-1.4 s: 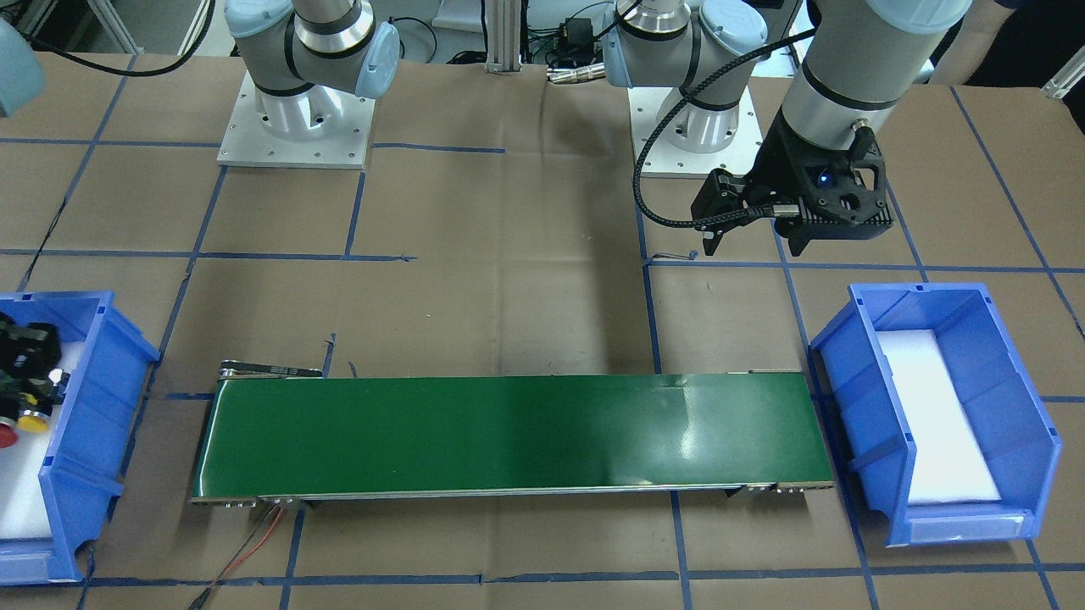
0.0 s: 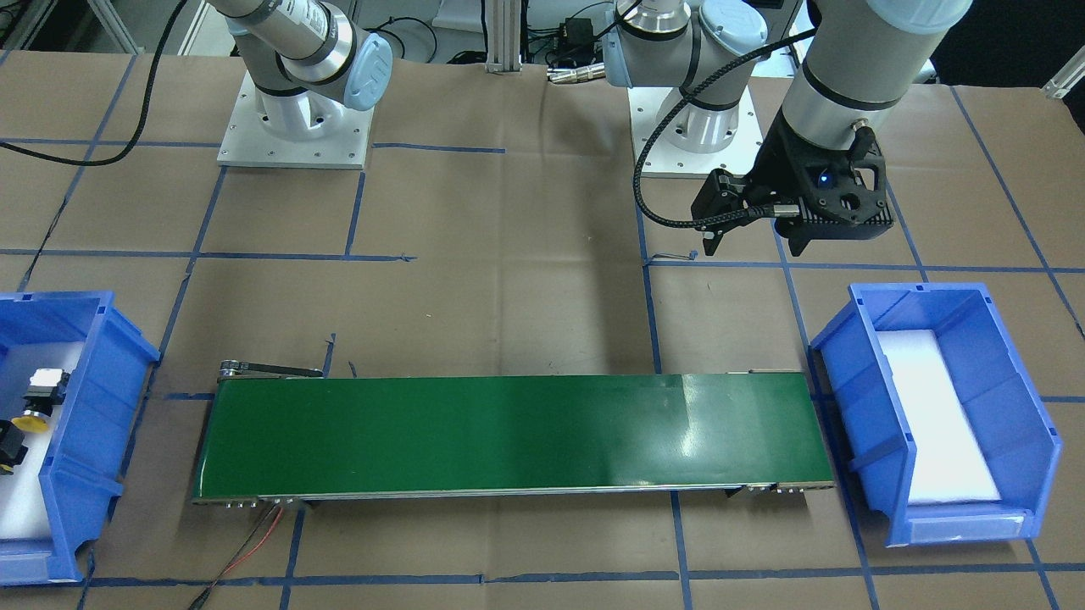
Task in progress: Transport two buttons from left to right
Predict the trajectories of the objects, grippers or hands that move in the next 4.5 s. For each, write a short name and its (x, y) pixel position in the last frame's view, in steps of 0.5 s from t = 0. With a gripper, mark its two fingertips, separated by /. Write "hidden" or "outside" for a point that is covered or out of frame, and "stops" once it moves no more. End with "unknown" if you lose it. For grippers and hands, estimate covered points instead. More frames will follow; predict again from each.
robot's right gripper: (14, 456)/outside (30, 461)/outside (23, 475)/outside (8, 471)/outside outside (64, 374)/outside (241, 268)/(148, 263) (280, 238)/(190, 234) (279, 232)/(191, 226) (278, 229)/(189, 223)

